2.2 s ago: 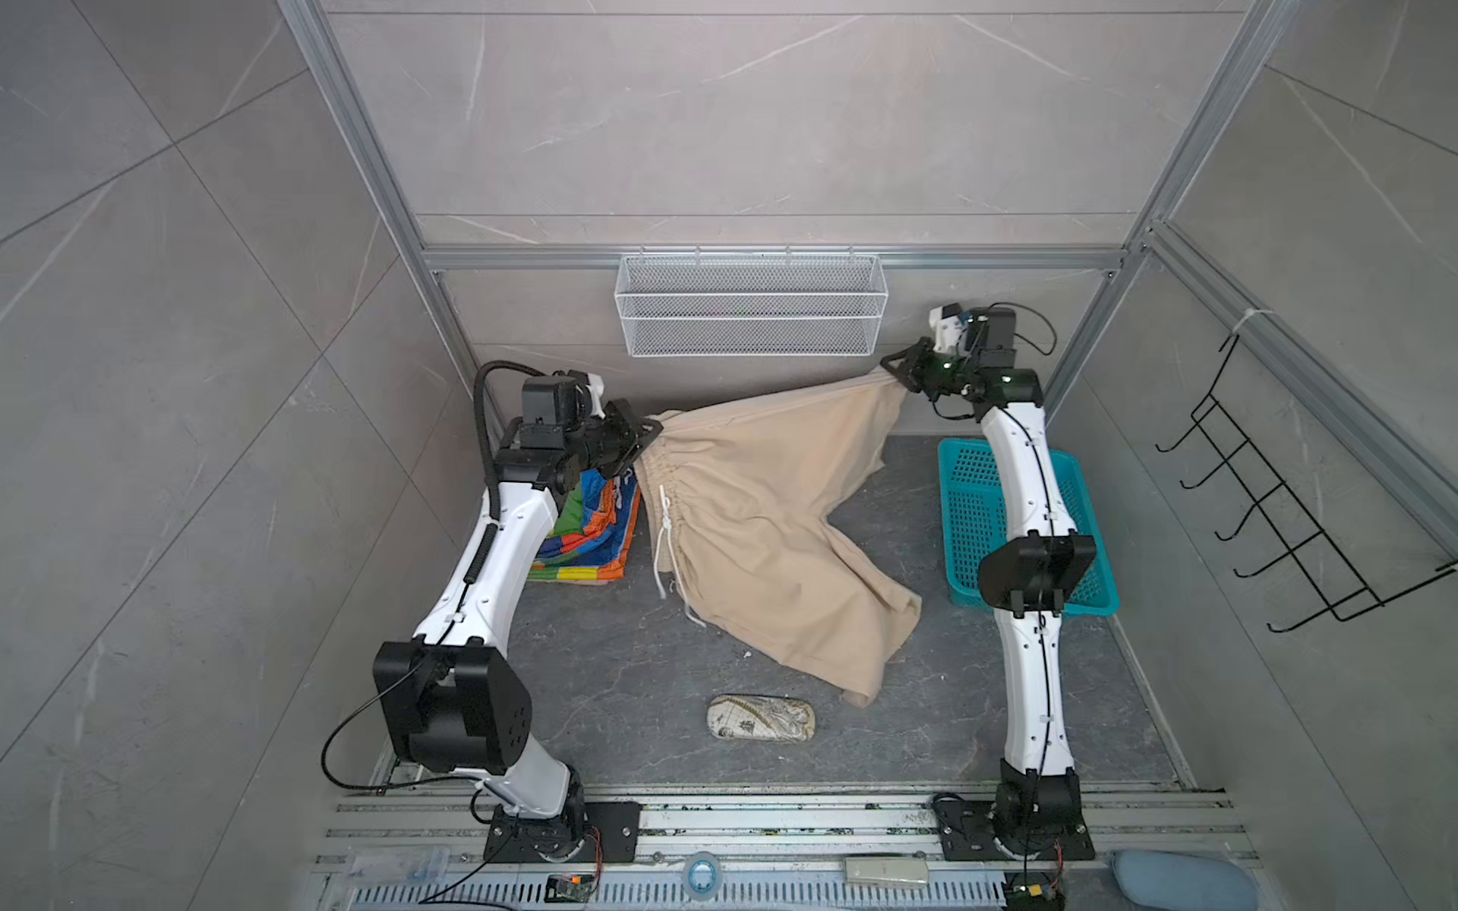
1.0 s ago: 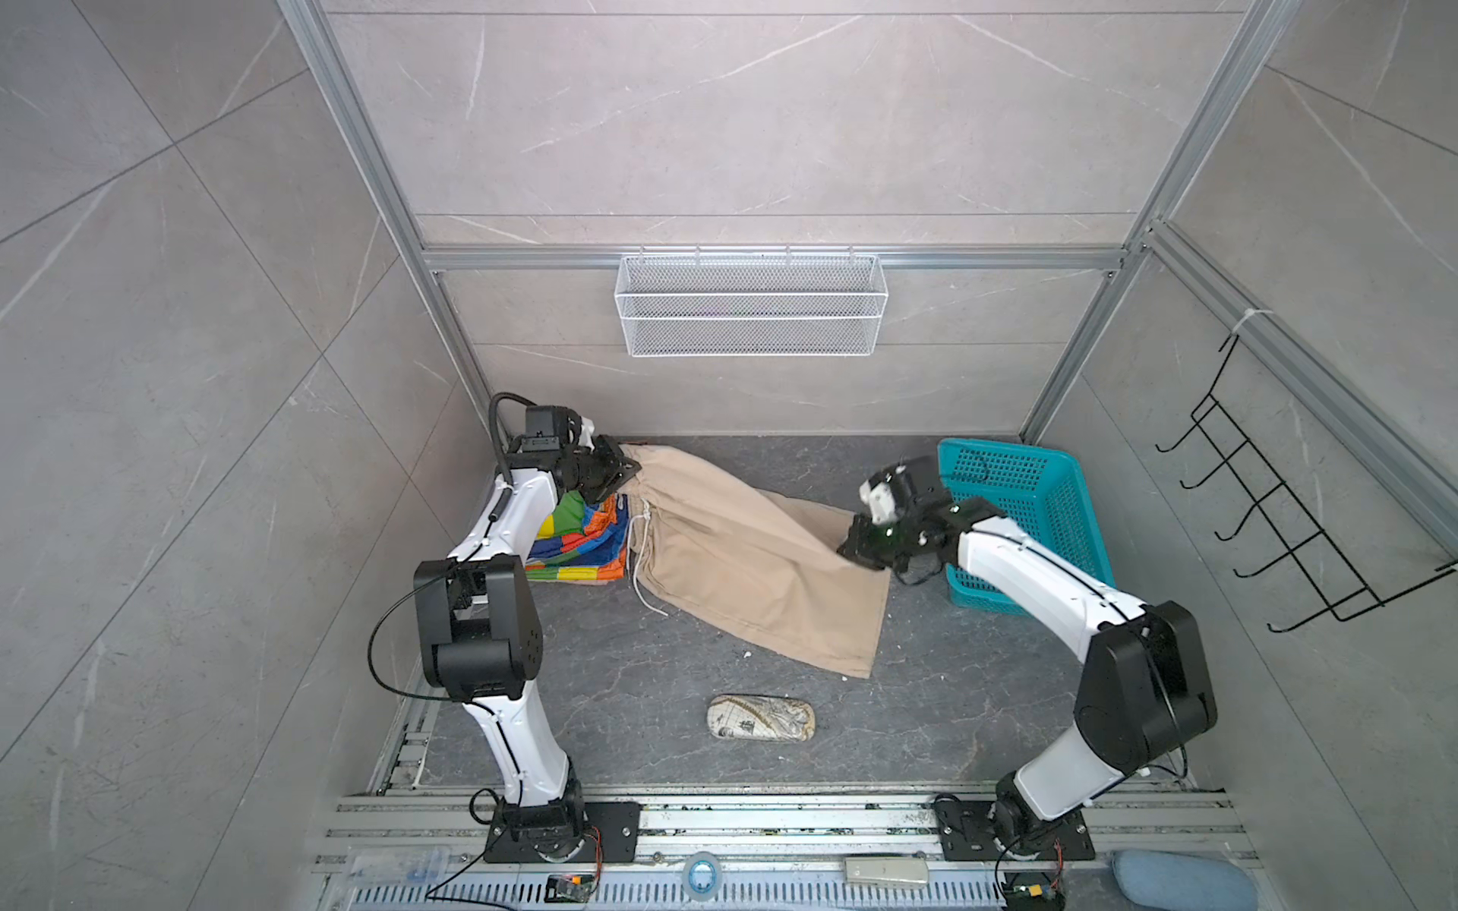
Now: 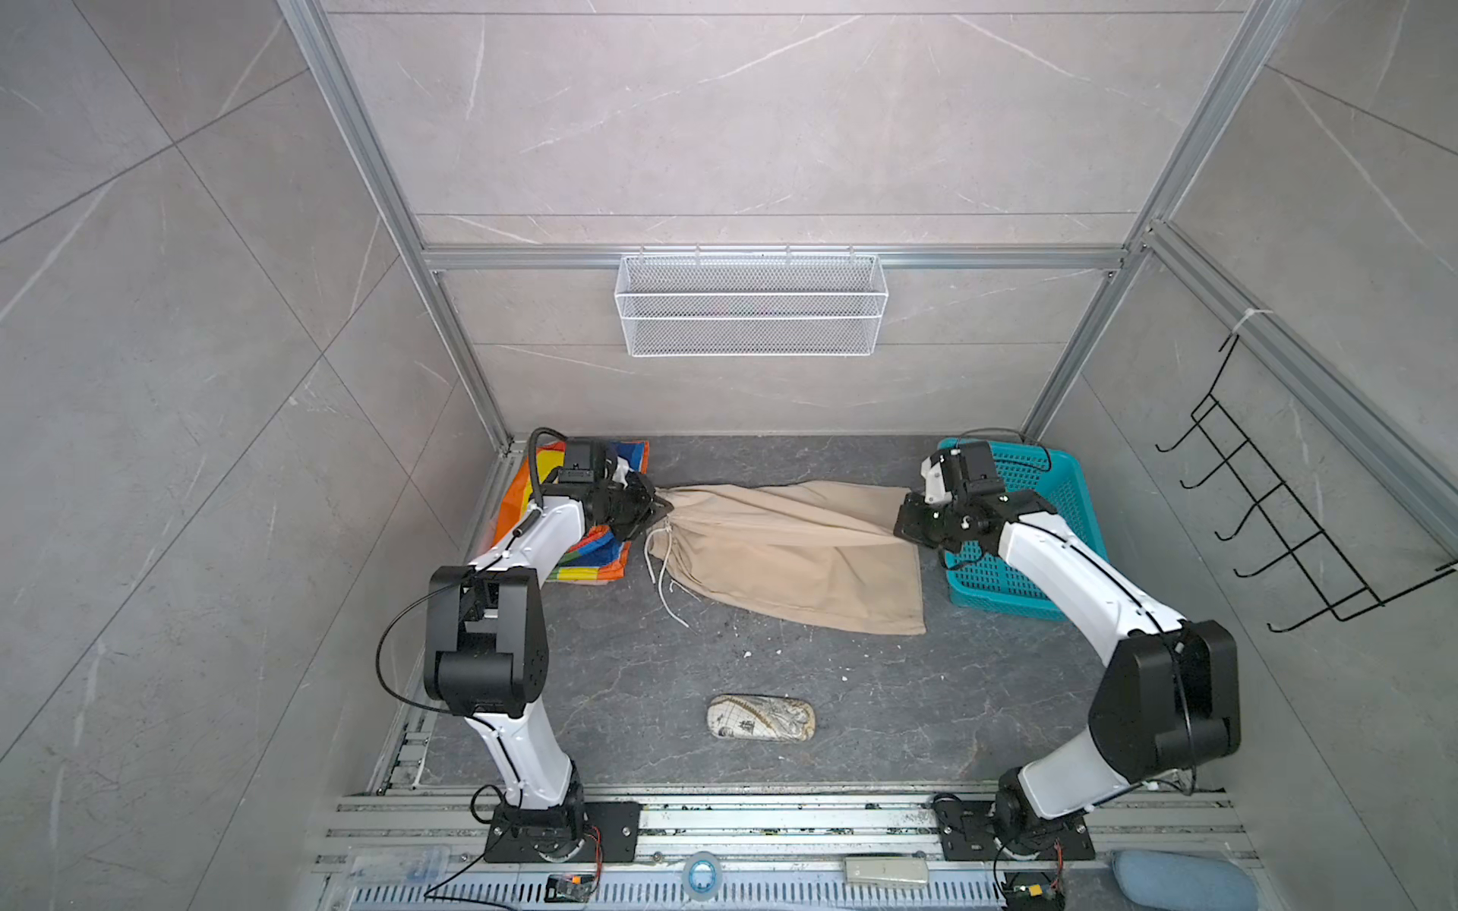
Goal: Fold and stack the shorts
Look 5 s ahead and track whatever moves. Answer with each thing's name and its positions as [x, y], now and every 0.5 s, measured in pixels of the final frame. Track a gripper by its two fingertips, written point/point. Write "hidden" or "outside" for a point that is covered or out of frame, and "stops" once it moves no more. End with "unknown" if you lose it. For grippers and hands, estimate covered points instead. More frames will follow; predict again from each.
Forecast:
robot's left gripper: [672, 509]/[673, 507] [662, 573]/[662, 572] [659, 571]/[661, 569] [659, 564]/[661, 561] [657, 580]/[668, 565] [648, 525]/[678, 489] [701, 563]/[730, 528] [691, 582]/[720, 547] [682, 546]/[715, 513] [631, 560]/[674, 538] [635, 582]/[675, 566]
robot's right gripper: [896, 528]/[898, 529] [880, 629]/[888, 633] [892, 618]/[903, 622] [903, 591]/[905, 592] [905, 647]/[924, 652] [877, 554]/[928, 569] [805, 510]/[843, 533] [828, 479]/[862, 502] [828, 474]/[866, 494] [829, 546]/[873, 561] [831, 571]/[875, 586]

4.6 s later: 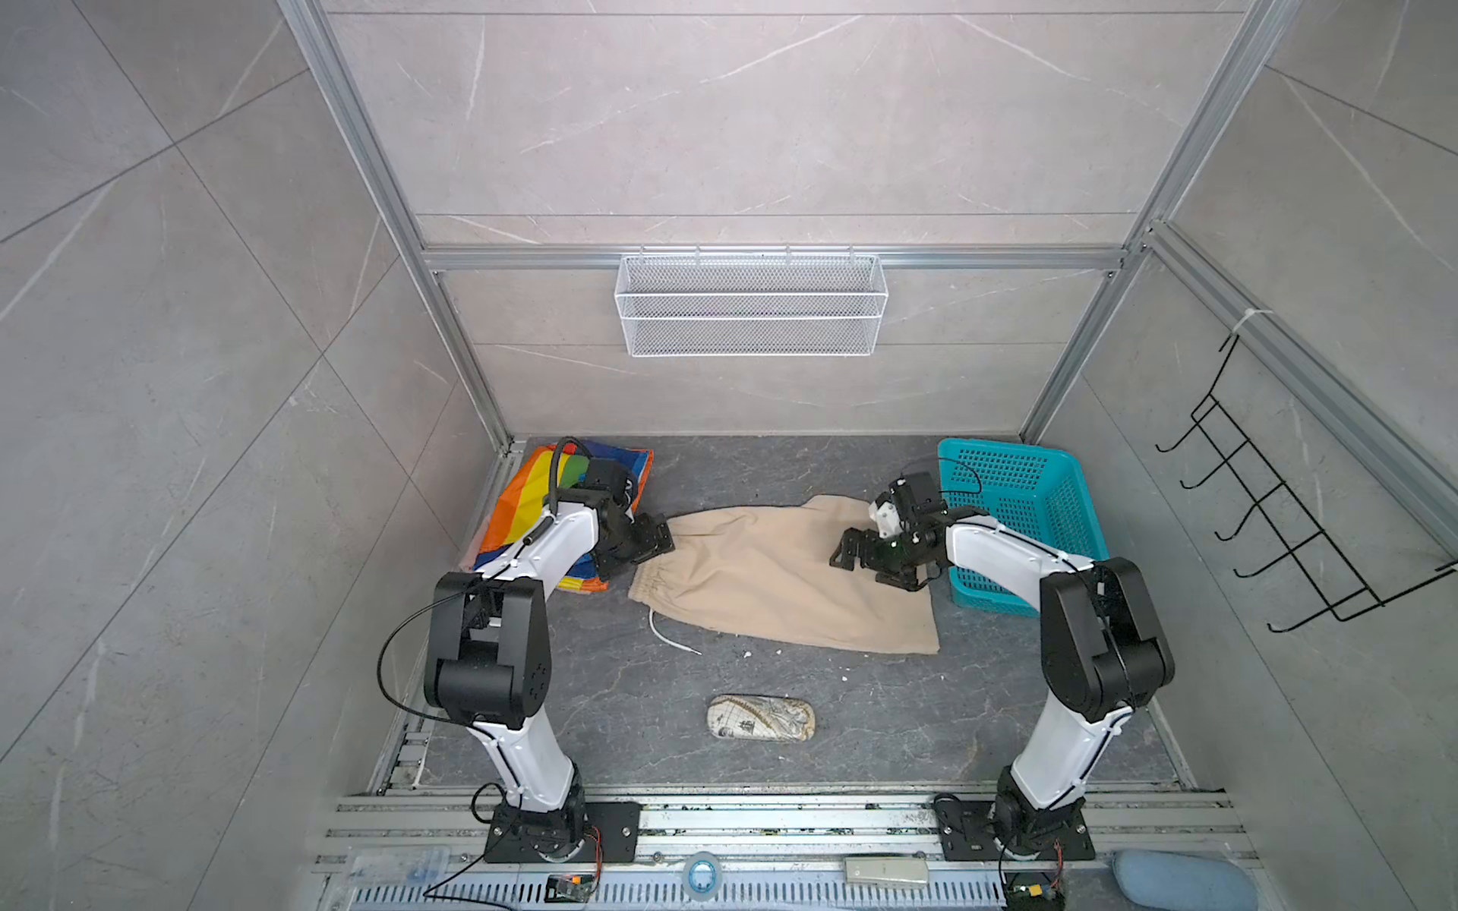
beige shorts: [797, 574] [797, 574] [797, 574] [792, 572] [763, 563] [757, 562] [758, 565] [755, 565] [750, 565] stops
robot's left gripper: [630, 567]/[673, 547] [636, 580]/[675, 565] [657, 572]/[668, 569] [656, 568]/[658, 567] [636, 522]/[638, 522] [650, 513]/[652, 512] [650, 514]/[652, 514] [643, 516]/[645, 516] [637, 512]/[639, 512] stops
robot's right gripper: [831, 562]/[875, 577] [832, 574]/[875, 589] [830, 574]/[872, 589] [831, 572]/[874, 588] [835, 572]/[879, 589] [753, 523]/[788, 549] [701, 482]/[729, 513] [708, 483]/[741, 511] [695, 563]/[733, 586] [688, 585]/[727, 605] [669, 631]/[712, 644]

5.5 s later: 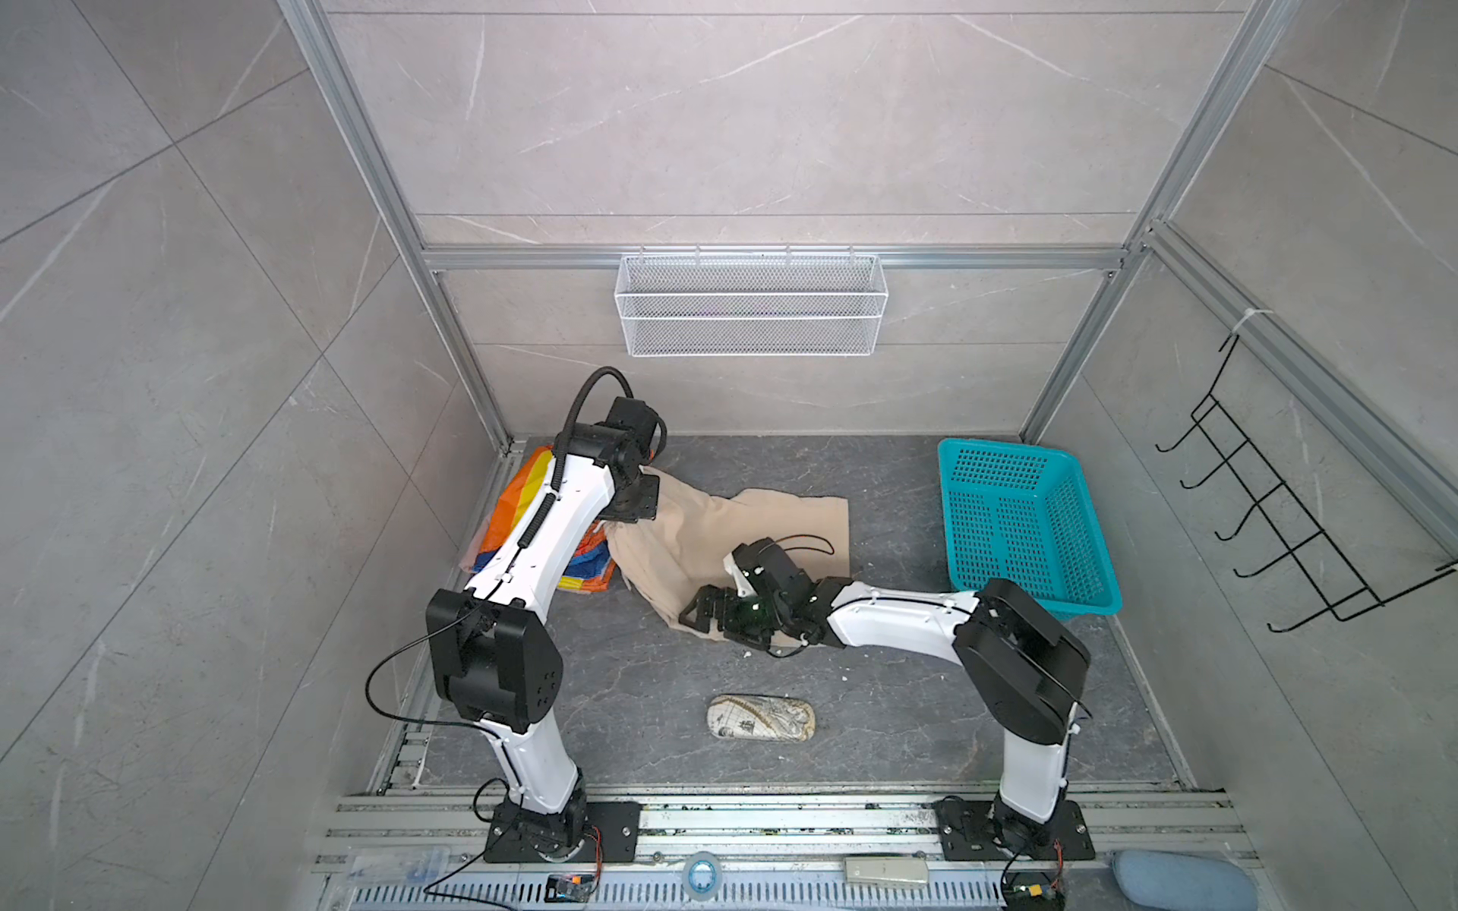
robot's left gripper: [624, 510]/[626, 511] [625, 511]/[627, 511] [620, 507]/[622, 508] [623, 504]/[625, 505] [627, 509]/[630, 509] [621, 509]/[623, 510] [648, 495]/[650, 495] [722, 505]/[725, 506] [767, 534]/[775, 535] [747, 510]/[803, 515] [706, 560]/[742, 530]
robot's right gripper: [680, 620]/[724, 634] [678, 615]/[720, 631] [687, 609]/[729, 626] [693, 477]/[720, 509] [671, 478]/[695, 511] [704, 435]/[731, 470] [786, 538]/[826, 561] [797, 572]/[839, 589] [789, 568]/[826, 587] [807, 584]/[846, 606] [785, 562]/[833, 573]

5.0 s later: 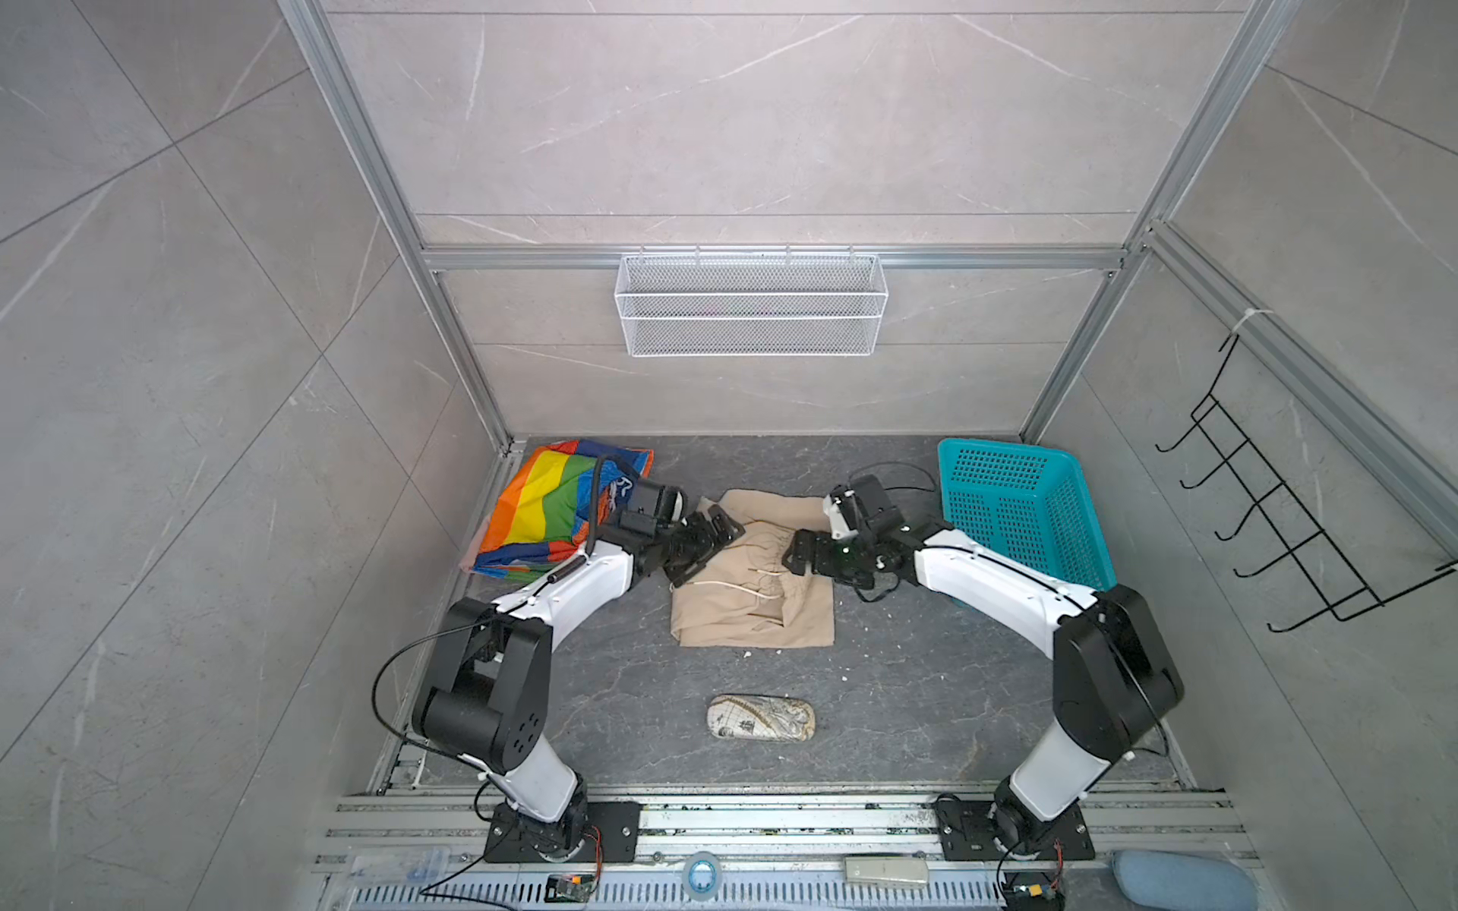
robot's left gripper: [706, 560]/[742, 530] [706, 596]/[733, 559] [707, 568]/[735, 532] [703, 595]/[731, 559] [698, 607]/[726, 570] [688, 613]/[714, 575] [689, 613]/[715, 576] [691, 612]/[717, 576] [694, 608]/[720, 574] [683, 609]/[716, 577] [662, 577]/[705, 554]
robot's right gripper: [784, 562]/[833, 573] [810, 606]/[863, 612] [815, 570]/[865, 582] [784, 547]/[833, 557] [725, 473]/[767, 481] [684, 507]/[722, 506] [703, 515]/[719, 515] [710, 516]/[712, 516] [700, 493]/[703, 494] [708, 454]/[739, 472] [762, 493]/[803, 504]

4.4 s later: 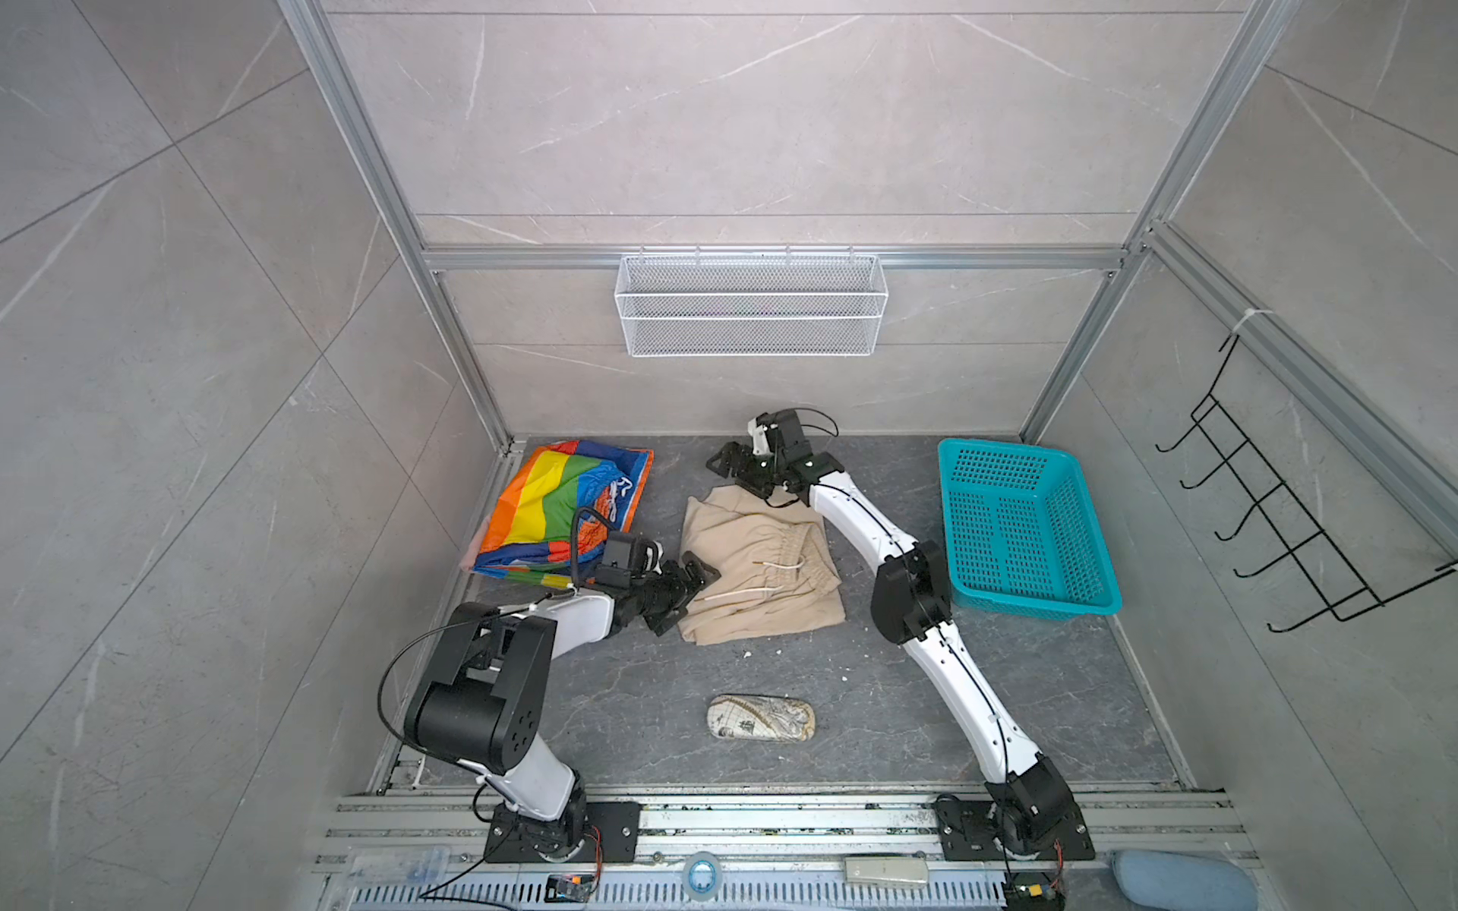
beige shorts: [761, 565] [759, 564] [757, 563] [757, 558] [719, 537] [664, 534] [631, 518] [620, 501] [586, 495] [569, 507] [564, 509]
robot's left gripper: [688, 609]/[718, 577] [661, 569]/[704, 546] [672, 590]/[710, 570] [709, 575]/[710, 575] [673, 511]/[673, 511] [620, 486]/[620, 487] [608, 465]/[608, 466] [596, 446]/[597, 446] [535, 460]/[535, 460] [513, 473]/[513, 473] [504, 507]/[510, 507]
robot's right gripper: [706, 463]/[734, 479] [755, 472]/[796, 484] [784, 573]/[826, 583] [784, 576]/[825, 587] [784, 572]/[824, 584] [733, 565]/[775, 568] [715, 569]/[758, 573] [714, 568]/[757, 572] [710, 568]/[752, 574] [702, 581]/[745, 587] [701, 586]/[743, 591]

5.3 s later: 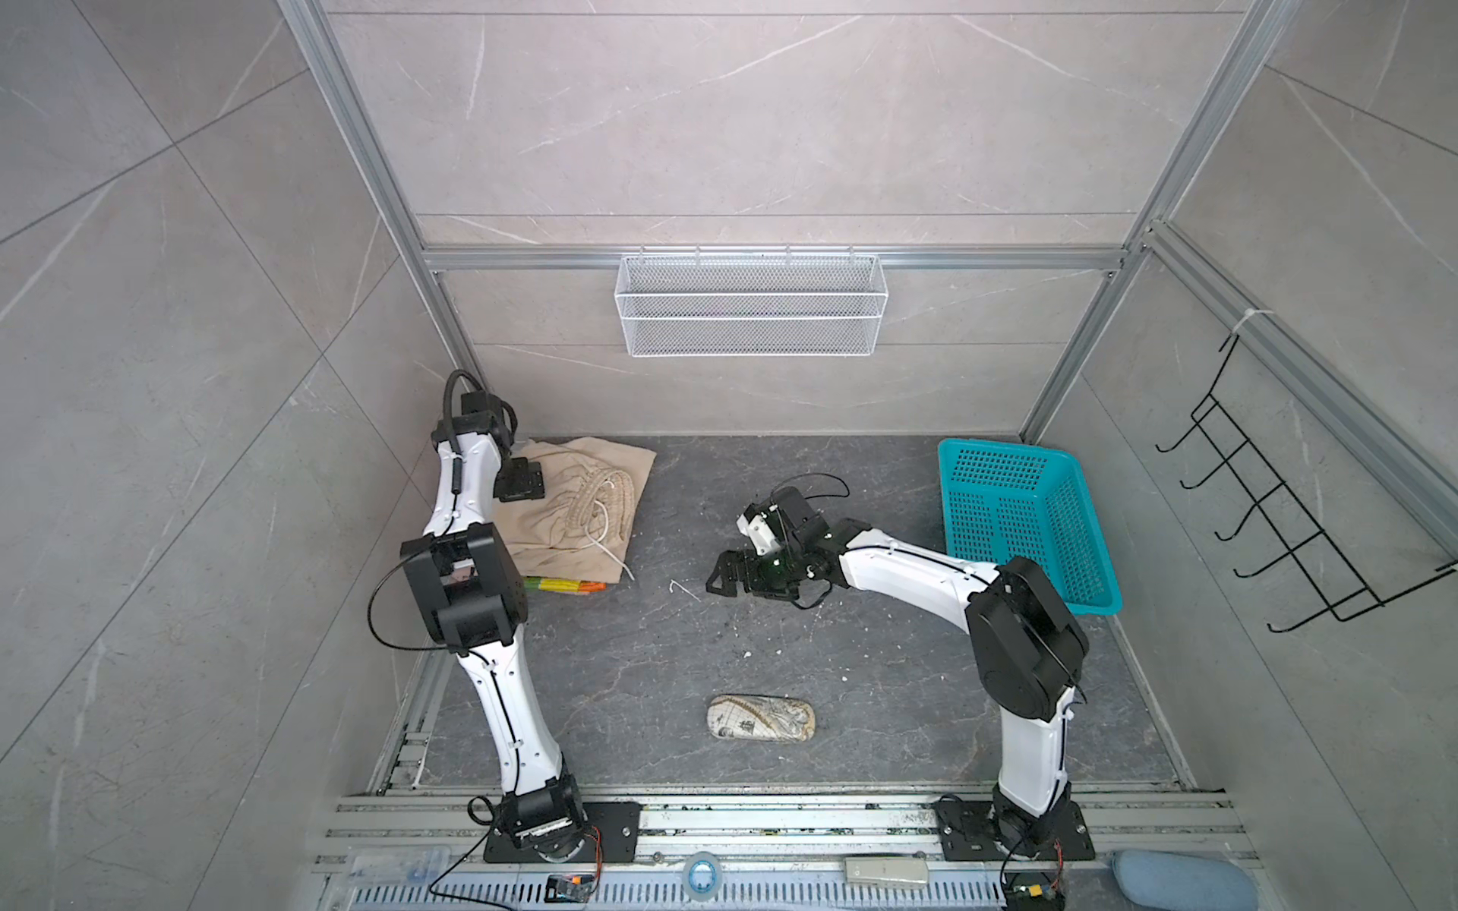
teal plastic basket: [1023, 526] [1023, 526] [1023, 526] [1015, 530] [923, 527] [839, 513] [817, 514] stops
robot's left gripper: [476, 498]/[532, 490] [533, 458]/[594, 452] [552, 531]/[610, 520] [607, 523]/[664, 522] [611, 523]/[667, 522] [607, 526]/[664, 525] [592, 524]/[651, 522] [519, 567]/[578, 553] [537, 580]/[593, 569] stops
robot's right gripper: [707, 588]/[752, 592] [809, 509]/[865, 509] [953, 516]/[1011, 533] [923, 553]/[946, 560] [852, 564]/[862, 565] [753, 540]/[764, 543] [716, 533]/[762, 546] [885, 472]/[942, 493] [983, 542]/[1044, 564] [989, 564]/[1048, 587] [981, 570]/[1039, 597]

